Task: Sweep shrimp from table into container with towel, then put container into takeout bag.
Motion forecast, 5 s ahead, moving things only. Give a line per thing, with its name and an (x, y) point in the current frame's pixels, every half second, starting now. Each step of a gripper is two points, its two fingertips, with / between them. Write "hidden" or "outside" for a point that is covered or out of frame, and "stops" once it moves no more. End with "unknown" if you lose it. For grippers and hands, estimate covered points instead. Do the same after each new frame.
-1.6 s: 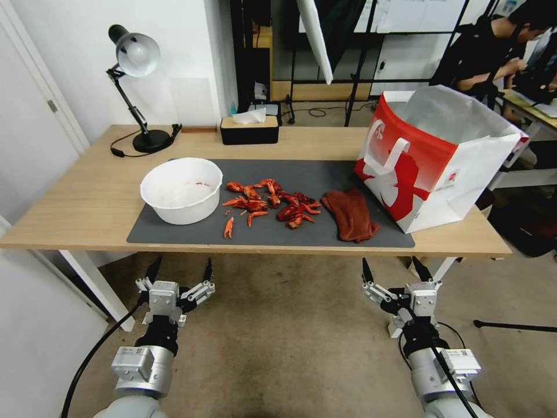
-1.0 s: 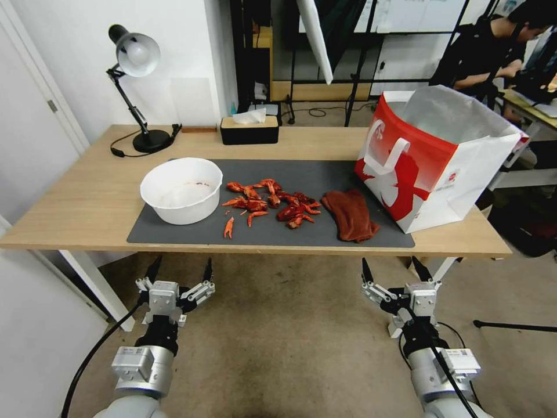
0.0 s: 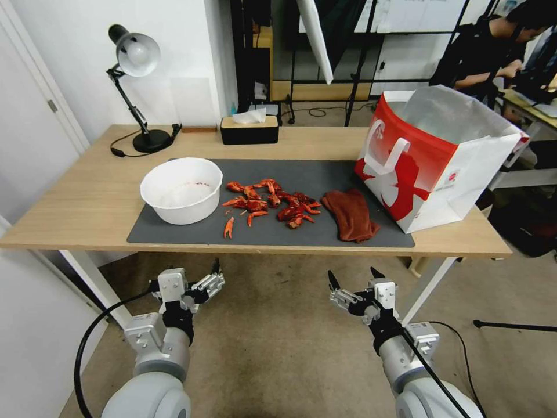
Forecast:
robot's left gripper: (173, 270)/(216, 261) (157, 225)/(202, 224) (158, 196)/(197, 208) (160, 171)/(185, 201) (154, 183)/(166, 220) (163, 185)/(171, 223) (167, 188)/(167, 225) (178, 199)/(171, 224) (171, 211)/(168, 217) (174, 215)/(174, 215) (179, 216)/(179, 216)
robot's right gripper: (371, 268)/(331, 271) (371, 268)/(330, 272) (363, 272)/(321, 277) (361, 274)/(320, 280) (348, 275)/(309, 283) (346, 279)/(307, 287) (347, 283)/(307, 291) (348, 285)/(308, 294) stops

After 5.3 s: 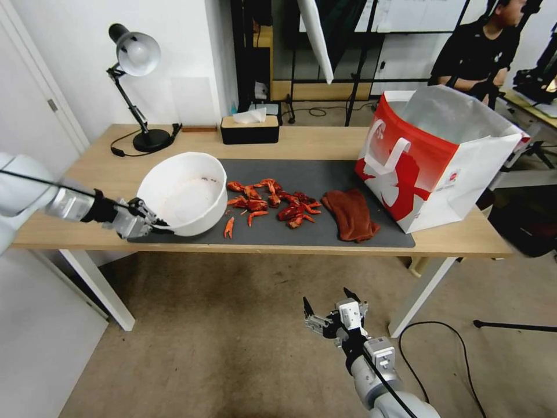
white plastic container: (183, 194) (224, 252) (247, 289) (242, 295) (236, 301) (238, 299) (244, 294) (247, 290) stops
robot's left gripper: (173, 226)/(173, 226) (201, 280)/(201, 280) (215, 330)/(215, 330) (202, 331)/(201, 331) (205, 338)/(205, 338) (213, 324)/(213, 324) (223, 317)/(223, 317) stops
robot's right gripper: (344, 289)/(306, 298) (347, 292)/(308, 300) (351, 292)/(311, 300) (360, 286)/(319, 294) (363, 285)/(323, 293) (384, 250)/(341, 256) (383, 222)/(344, 227) (381, 211)/(343, 216) (371, 214)/(336, 216) (365, 218)/(345, 219) (358, 218)/(356, 218)

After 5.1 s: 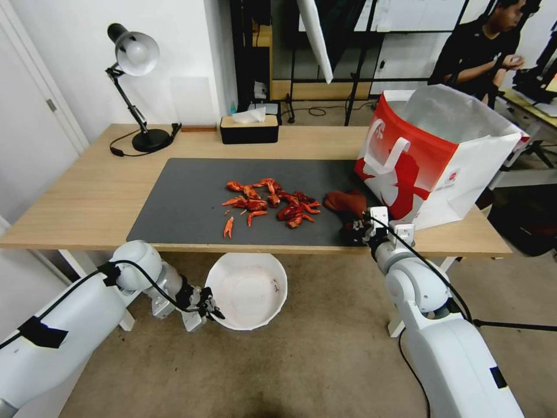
white plastic container: (245, 290) (244, 287) (251, 282) (264, 281) (271, 284) (268, 280) (266, 277) stops
reddish-brown towel: (350, 211) (341, 185) (329, 168) (322, 171) (317, 181) (309, 192) (303, 197) (297, 204) (293, 208) (288, 212) (284, 218)
pile of red shrimp: (270, 204) (270, 204) (270, 204) (270, 204) (270, 204) (269, 204) (266, 206) (263, 210) (261, 213) (259, 216) (257, 219)
robot's left gripper: (221, 317)/(221, 317) (220, 314)/(219, 314) (227, 313)/(227, 313) (241, 309)/(241, 309) (248, 310)/(248, 310) (245, 306)/(245, 306) (243, 303)/(243, 303) stops
robot's right gripper: (358, 215)/(356, 215) (352, 191)/(349, 192) (337, 167)/(335, 168) (332, 176)/(330, 177) (328, 186)/(326, 187) (319, 198)/(318, 200) (312, 208)/(310, 209) (306, 215)/(305, 216) (303, 222)/(301, 224) (300, 225)/(298, 227) (294, 233)/(293, 234)

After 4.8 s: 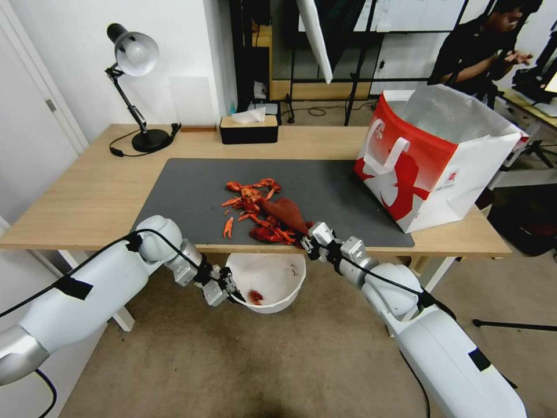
white plastic container: (265, 275) (265, 273) (265, 272) (264, 272) (263, 272) (261, 271) (261, 271) (260, 271) (252, 269) (246, 270) (244, 268)
reddish-brown towel: (285, 215) (281, 222) (277, 226) (274, 231) (271, 237) (263, 243) (258, 246) (266, 191) (277, 152) (278, 158) (272, 168)
pile of red shrimp: (258, 218) (257, 221) (255, 226) (254, 229) (253, 233) (252, 237) (252, 237) (252, 237) (248, 236) stops
robot's left gripper: (242, 301)/(242, 301) (242, 297)/(242, 297) (241, 297)/(241, 297) (241, 295)/(241, 296) (239, 295)/(239, 295) (239, 295)/(239, 295) (239, 295)/(239, 295) (237, 295)/(237, 295) (229, 293)/(228, 293) (224, 296)/(224, 296) (220, 293)/(220, 294)
robot's right gripper: (297, 230)/(295, 231) (293, 236)/(291, 237) (292, 237)/(290, 238) (286, 244)/(284, 245) (281, 253)/(279, 255) (275, 258)/(273, 260) (272, 259)/(270, 261) (278, 202)/(276, 204) (287, 158)/(285, 159) (288, 161)/(286, 162) (283, 175)/(282, 176)

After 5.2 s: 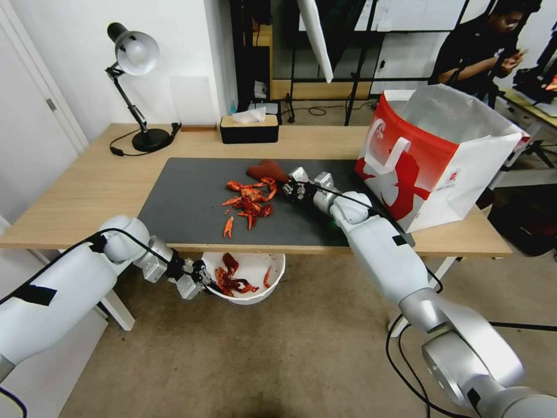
reddish-brown towel: (269, 172) (264, 181) (259, 189) (254, 196) (252, 201) (252, 206) (250, 210) (248, 214) (243, 221) (241, 225) (239, 231)
pile of red shrimp: (244, 235) (243, 238) (243, 240) (241, 244) (240, 247) (239, 249) (238, 251) (237, 253) (235, 259) (233, 264) (232, 270)
robot's right gripper: (279, 179)/(278, 180) (268, 189)/(267, 191) (270, 198)/(268, 200) (269, 202)/(268, 204) (265, 207)/(264, 209) (263, 215)/(262, 216) (262, 219)/(261, 221) (260, 222)/(259, 223) (256, 224)/(255, 226) (254, 230)/(252, 232) (253, 236)/(252, 238)

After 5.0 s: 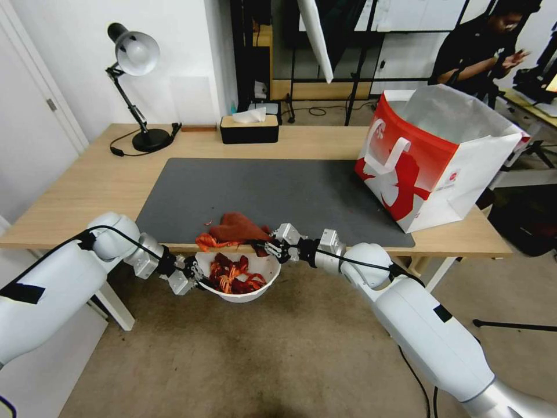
white plastic container: (237, 266) (237, 266) (237, 265) (237, 265) (236, 265) (233, 266) (230, 265) (228, 265) stops
reddish-brown towel: (239, 231) (238, 236) (235, 244) (233, 249) (230, 237) (228, 201) (224, 207) (219, 212) (218, 222) (218, 238) (216, 246)
robot's right gripper: (253, 236)/(252, 238) (253, 240)/(252, 242) (250, 248)/(249, 250) (248, 254)/(247, 256) (244, 250)/(243, 252) (241, 198)/(240, 200) (230, 191)/(229, 193) (231, 207)/(230, 209) (233, 227)/(232, 229) (234, 241)/(233, 243) (231, 250)/(231, 252)

